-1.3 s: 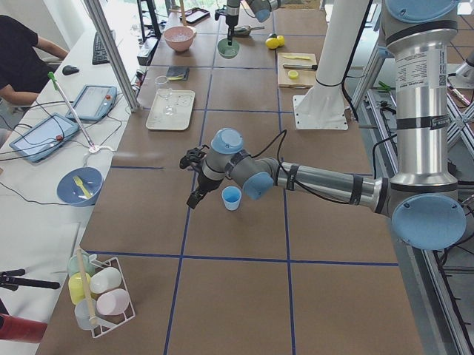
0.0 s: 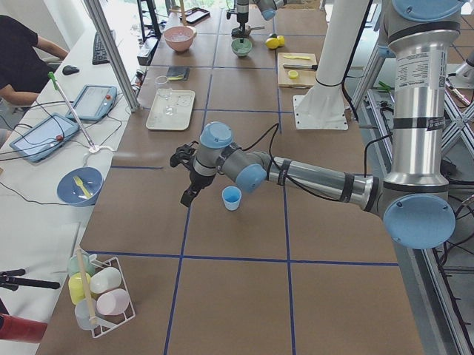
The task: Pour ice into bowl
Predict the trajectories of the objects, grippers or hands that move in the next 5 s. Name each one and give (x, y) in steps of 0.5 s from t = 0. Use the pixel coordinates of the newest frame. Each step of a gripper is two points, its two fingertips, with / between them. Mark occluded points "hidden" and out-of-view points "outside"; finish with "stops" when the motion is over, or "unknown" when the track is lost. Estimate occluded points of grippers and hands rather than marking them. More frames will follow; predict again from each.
robot's left gripper: (187, 205)/(201, 189) (187, 206)/(201, 190) (183, 208)/(197, 191) (181, 222)/(195, 201) (204, 250)/(213, 226) (207, 255)/(215, 230) (206, 256)/(214, 231) (205, 256)/(213, 231) (204, 255)/(213, 230) (204, 255)/(212, 230) (199, 256)/(207, 231)
robot's right gripper: (244, 44)/(244, 42) (241, 39)/(242, 33) (239, 20)/(238, 13) (243, 9)/(242, 4) (242, 10)/(242, 5) (240, 10)/(240, 5) (241, 8)/(241, 4) (240, 5)/(241, 1) stops

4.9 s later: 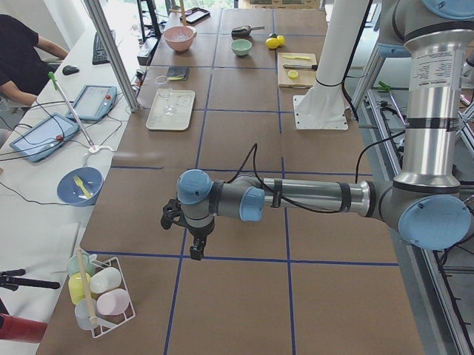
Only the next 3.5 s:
robot's left gripper: (201, 255)/(209, 230) (194, 256)/(201, 231) (193, 256)/(201, 231) (192, 256)/(199, 231) (185, 258)/(193, 231) (186, 259)/(193, 232) (190, 259)/(196, 232) (193, 255)/(198, 228)

